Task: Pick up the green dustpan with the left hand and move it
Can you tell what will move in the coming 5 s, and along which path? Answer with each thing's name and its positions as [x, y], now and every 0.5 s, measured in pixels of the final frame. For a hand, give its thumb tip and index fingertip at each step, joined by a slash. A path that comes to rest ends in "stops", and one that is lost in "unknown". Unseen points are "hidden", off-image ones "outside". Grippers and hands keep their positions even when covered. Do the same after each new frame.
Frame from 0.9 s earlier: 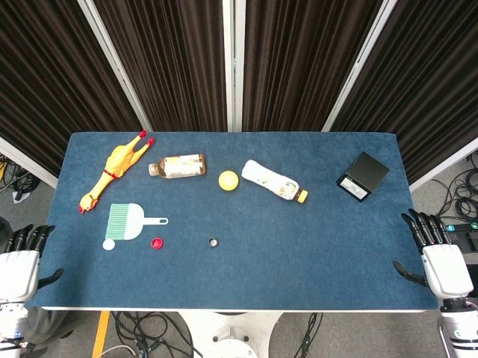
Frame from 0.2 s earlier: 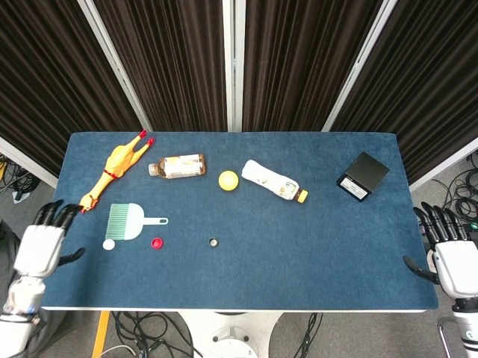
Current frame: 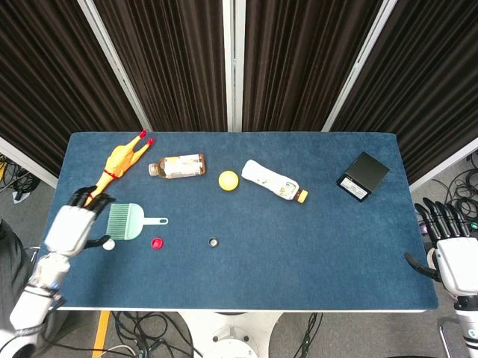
green dustpan brush: [131, 222] [131, 222] [131, 222] [131, 222] [131, 222] [131, 222] [132, 217] [116, 220] [102, 232] [108, 240] [136, 239]
left hand: [109, 237]/[114, 199] [144, 231]/[155, 202] [149, 226]/[158, 207] [149, 226]/[158, 208] [149, 226]/[158, 210] [149, 227]/[157, 211] [144, 224]/[152, 206] [124, 228]/[132, 208] [111, 240]/[116, 219] [118, 247]/[122, 227] [144, 246]/[150, 225]
right hand: [406, 254]/[415, 204] [409, 257]/[417, 207] [409, 259]/[418, 210] [410, 259]/[419, 210] [411, 260]/[422, 211] [413, 261]/[424, 212] [412, 262]/[424, 212] [411, 260]/[422, 210] stops

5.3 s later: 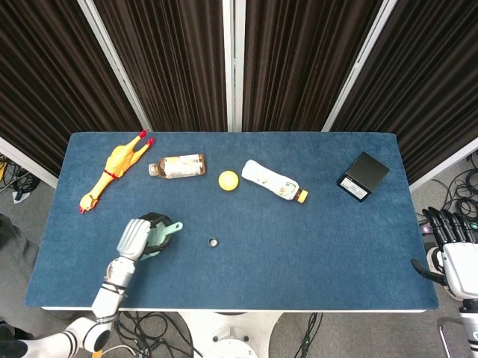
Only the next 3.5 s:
green dustpan brush: [157, 237] [196, 239] [201, 235] [199, 250] [206, 244] [201, 236] [155, 220] [155, 230]
left hand: [165, 245]/[171, 225] [204, 247]/[209, 226] [210, 243]/[215, 222] [208, 258]/[214, 236] [215, 254]/[220, 233] [209, 245]/[216, 224] [165, 232]/[174, 209] [162, 242]/[173, 204]

